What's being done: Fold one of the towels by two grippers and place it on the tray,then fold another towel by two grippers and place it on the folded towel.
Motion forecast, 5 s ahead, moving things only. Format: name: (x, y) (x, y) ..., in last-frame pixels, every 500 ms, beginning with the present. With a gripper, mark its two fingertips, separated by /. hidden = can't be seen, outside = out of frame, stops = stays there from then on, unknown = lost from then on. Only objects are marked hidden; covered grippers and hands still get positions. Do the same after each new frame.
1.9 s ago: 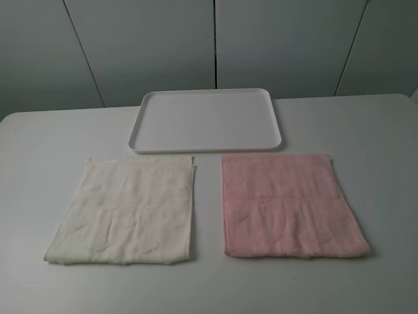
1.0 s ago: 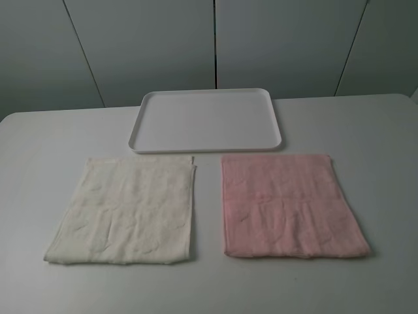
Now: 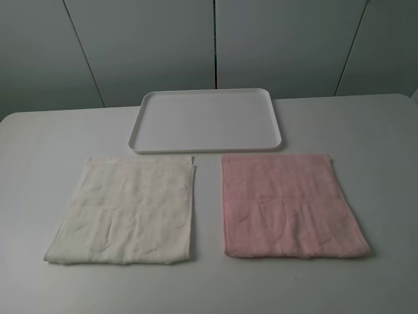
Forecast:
left gripper: outside outside outside (8, 207)/(49, 206) (9, 221)/(51, 221) (0, 263)/(35, 254) (0, 290)/(33, 276) (0, 290)/(41, 275) stops
right gripper: outside outside (387, 47)/(345, 121) (284, 137)/(274, 190) (276, 236)/(240, 227) (242, 282)/(219, 272) (192, 276)/(182, 264) (192, 286)/(185, 271) (195, 295)/(187, 278) (194, 301)/(187, 283) (198, 304)/(191, 285)

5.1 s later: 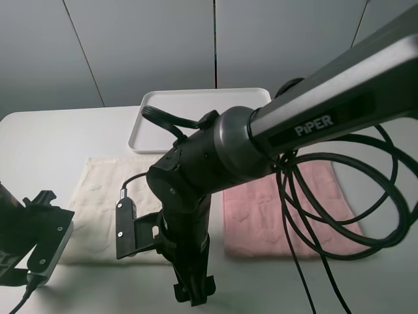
cream towel: (128, 209) (128, 214) (128, 215) (131, 211) (137, 200) (143, 190) (146, 185) (147, 179) stops
left gripper: (0, 290)/(42, 275) (0, 290)/(43, 274) (1, 290)/(45, 267) (10, 278)/(53, 251) (31, 253)/(67, 225) (53, 227)/(80, 200) (82, 200)/(89, 181) (95, 182)/(92, 166) (98, 163)/(99, 150) (103, 152)/(103, 143) (107, 156)/(96, 150)
right gripper: (199, 305)/(191, 286) (190, 301)/(183, 275) (186, 300)/(181, 268) (180, 287)/(180, 255) (171, 261)/(180, 232) (164, 234)/(180, 208) (162, 207)/(181, 184) (163, 186)/(183, 166) (165, 181)/(184, 176) (171, 183)/(199, 179) (179, 189)/(224, 171)

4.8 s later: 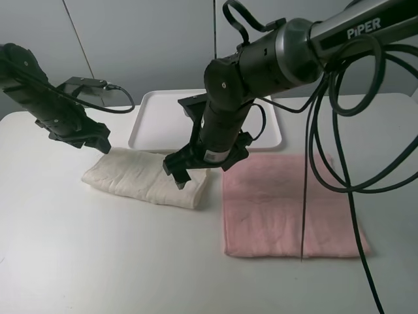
cream towel: (148, 177) (148, 177) (148, 177) (147, 178) (146, 178) (143, 178) (140, 173) (125, 171) (119, 172) (116, 173) (113, 173)
left gripper: (107, 152)/(100, 145) (107, 162)/(90, 158) (108, 170)/(82, 167) (107, 170)/(81, 167) (106, 171)/(80, 167) (106, 171)/(80, 167) (106, 171)/(80, 167) (106, 171)/(80, 167) (106, 170)/(80, 168) (106, 170)/(80, 168) (107, 167)/(80, 165)
right gripper: (180, 188)/(225, 169) (178, 190)/(223, 173) (175, 191)/(221, 176) (171, 194)/(215, 183) (169, 196)/(208, 190) (180, 193)/(194, 190) (181, 179)/(190, 175) (152, 167)/(161, 166) (135, 166)/(143, 166) (119, 166)/(127, 167) (113, 169)/(121, 170)

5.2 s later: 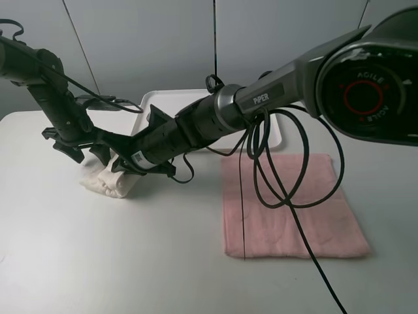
cream towel: (113, 173) (112, 173) (111, 169) (109, 167) (107, 165) (106, 164) (103, 166) (100, 163) (157, 123) (200, 106) (207, 111)
left gripper: (107, 166)/(80, 162) (103, 139)/(77, 140) (106, 129)/(79, 129) (102, 116)/(75, 115) (101, 113)/(75, 112) (103, 118)/(77, 119) (105, 118)/(80, 119) (105, 118)/(81, 119) (112, 116)/(89, 118) stops
right gripper: (112, 170)/(120, 172) (111, 170)/(120, 172) (93, 158)/(114, 168) (75, 150)/(107, 162) (84, 152)/(119, 165) (115, 162)/(144, 177) (120, 166)/(129, 170) (118, 159)/(126, 161) (173, 120)/(181, 122) (212, 102)/(221, 105) (206, 94)/(239, 106)

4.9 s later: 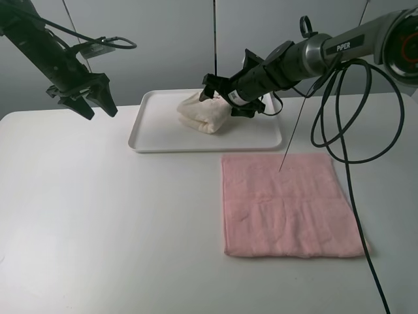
left gripper: (114, 116)/(90, 119) (119, 117)/(96, 120) (172, 133)/(151, 128) (200, 157)/(183, 149) (227, 181)/(215, 170) (231, 190)/(221, 178) (219, 188)/(210, 177) (208, 187)/(199, 177) (222, 220)/(216, 208) (234, 256)/(231, 243) (234, 283)/(233, 268)
right gripper: (200, 100)/(231, 114) (226, 74)/(264, 79) (269, 113)/(313, 105) (327, 170)/(347, 164) (385, 226)/(380, 223) (410, 261)/(392, 255) (414, 282)/(389, 270) (417, 303)/(385, 285) (417, 309)/(384, 289) (417, 309)/(383, 288) (417, 307)/(381, 286)

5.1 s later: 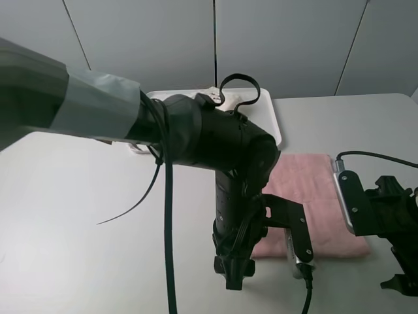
pink towel: (287, 205) (287, 205) (287, 205) (291, 207) (294, 209) (295, 210) (294, 209) (292, 201) (292, 184) (292, 174) (293, 170)
left gripper: (234, 289)/(233, 273) (234, 288)/(233, 272) (234, 287)/(234, 271) (236, 286)/(235, 270) (237, 285)/(236, 269) (236, 281)/(235, 264) (239, 278)/(235, 254) (243, 253)/(237, 230) (250, 202)/(240, 183) (252, 169)/(241, 156) (253, 160)/(241, 148)
right gripper: (417, 306)/(381, 285) (417, 312)/(382, 292) (417, 313)/(376, 294) (416, 307)/(367, 277) (414, 302)/(359, 261) (412, 300)/(357, 256) (405, 299)/(356, 254) (388, 280)/(352, 235) (360, 225)/(347, 188) (329, 180)/(338, 156) (320, 169)/(335, 147)

